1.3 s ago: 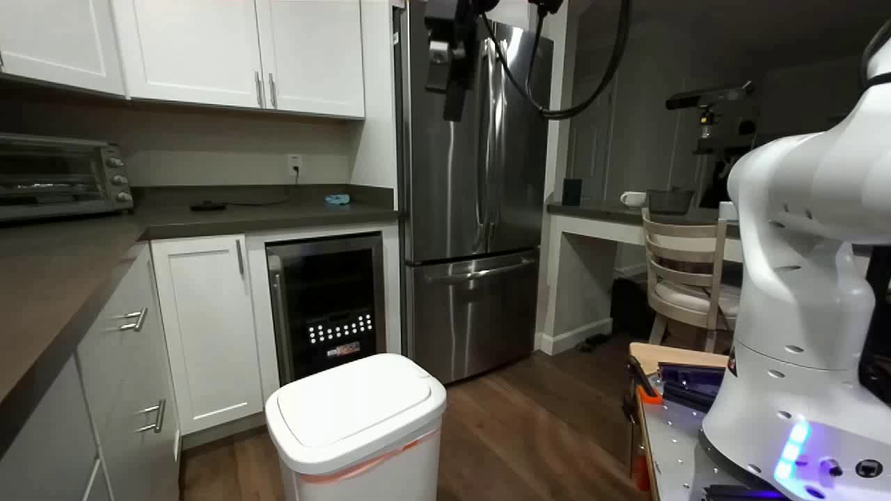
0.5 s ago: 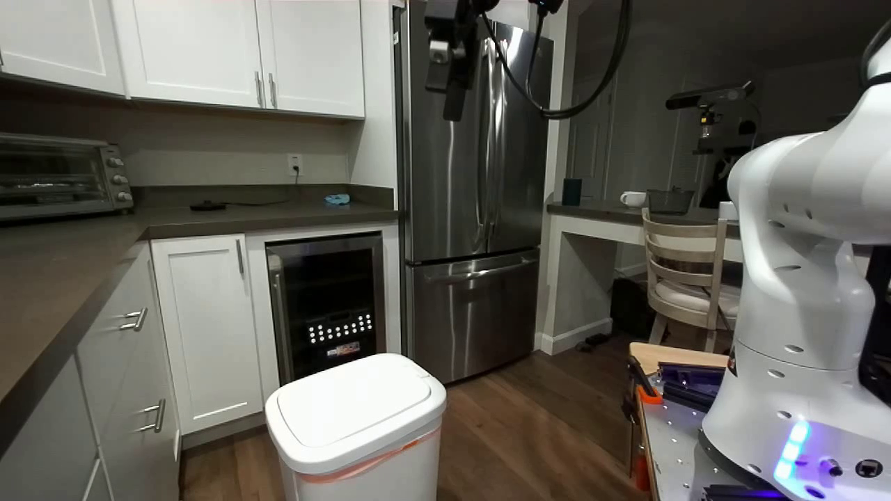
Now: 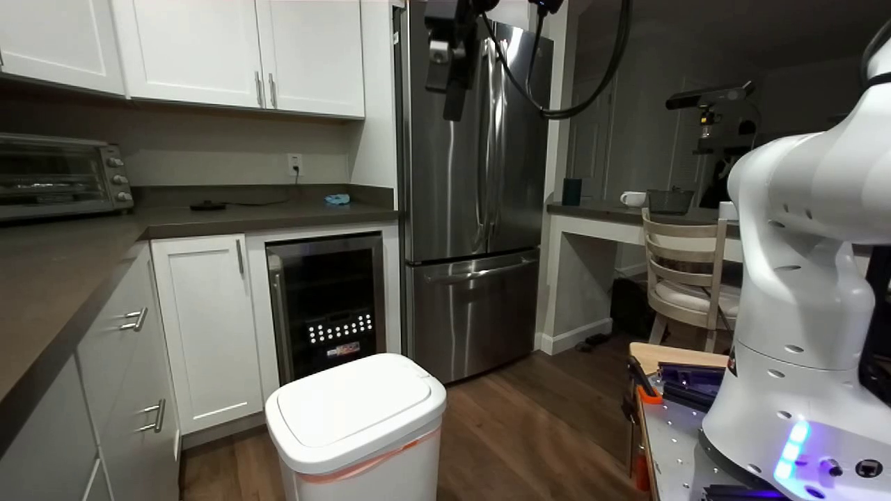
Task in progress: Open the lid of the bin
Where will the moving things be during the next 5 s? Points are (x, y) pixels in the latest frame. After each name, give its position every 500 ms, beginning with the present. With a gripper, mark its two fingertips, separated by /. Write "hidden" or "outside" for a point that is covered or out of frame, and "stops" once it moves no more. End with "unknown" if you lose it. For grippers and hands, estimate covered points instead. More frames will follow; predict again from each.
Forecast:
gripper: (452, 120)/(435, 95) (430, 196)/(409, 192) (399, 277)/(378, 297) (387, 291)/(362, 315) (375, 303)/(346, 327) (393, 292)/(360, 311) (433, 272)/(400, 286) (447, 277)/(415, 289) (455, 286)/(422, 298) (466, 292)/(434, 300) (463, 298)/(432, 306)

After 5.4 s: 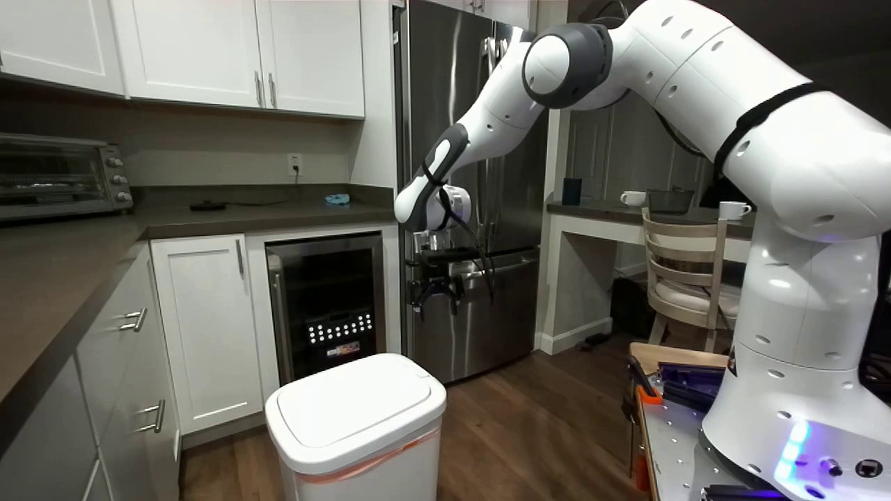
white bin lid: (354, 398) (354, 398) (354, 398) (354, 398) (354, 398) (354, 398) (354, 398) (354, 398) (354, 398) (353, 395) (319, 382)
gripper: (454, 315)/(424, 321) (447, 334)/(418, 336) (446, 342)/(426, 348) (434, 354)/(418, 365) (427, 355)/(409, 367) (425, 356)/(413, 362) (427, 355)/(422, 358) (428, 357)/(424, 358) (430, 364)/(428, 365) stops

